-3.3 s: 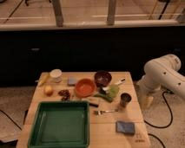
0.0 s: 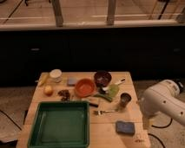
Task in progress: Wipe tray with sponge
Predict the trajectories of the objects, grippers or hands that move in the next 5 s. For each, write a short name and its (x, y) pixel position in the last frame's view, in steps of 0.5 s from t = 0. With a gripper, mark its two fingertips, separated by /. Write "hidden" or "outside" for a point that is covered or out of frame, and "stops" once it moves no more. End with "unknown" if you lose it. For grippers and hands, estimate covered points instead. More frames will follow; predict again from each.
robot's right gripper: (146, 129)/(138, 106) (144, 133)/(135, 109) (141, 136)/(132, 113) (138, 137)/(130, 114) (136, 138)/(128, 115) (134, 138)/(127, 116) (133, 138)/(126, 116) (132, 139)/(126, 117) (132, 138)/(126, 118) (131, 138)/(127, 119) (131, 138)/(127, 120)

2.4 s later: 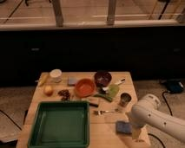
robot's right gripper: (134, 138)/(127, 116) (133, 138)/(126, 116) (133, 139)/(126, 117) (132, 138)/(126, 118) (132, 139)/(127, 118) (131, 138)/(127, 119) (130, 133)/(128, 123) (127, 127)/(127, 126) (125, 125)/(125, 123) (125, 130)/(122, 117) (127, 136)/(122, 113)

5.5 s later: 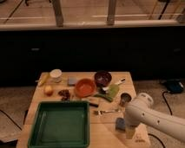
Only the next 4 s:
blue-gray sponge: (125, 126) (124, 125) (122, 125) (121, 125) (120, 124) (119, 124) (117, 124) (116, 124) (115, 124)
robot's right gripper: (129, 138)/(125, 116) (130, 139)/(127, 117) (128, 134)/(127, 122) (128, 128)/(128, 127) (128, 127)/(127, 126) (127, 126)/(126, 125) (125, 125)/(124, 124) (121, 124)/(121, 122) (117, 123)/(116, 121)

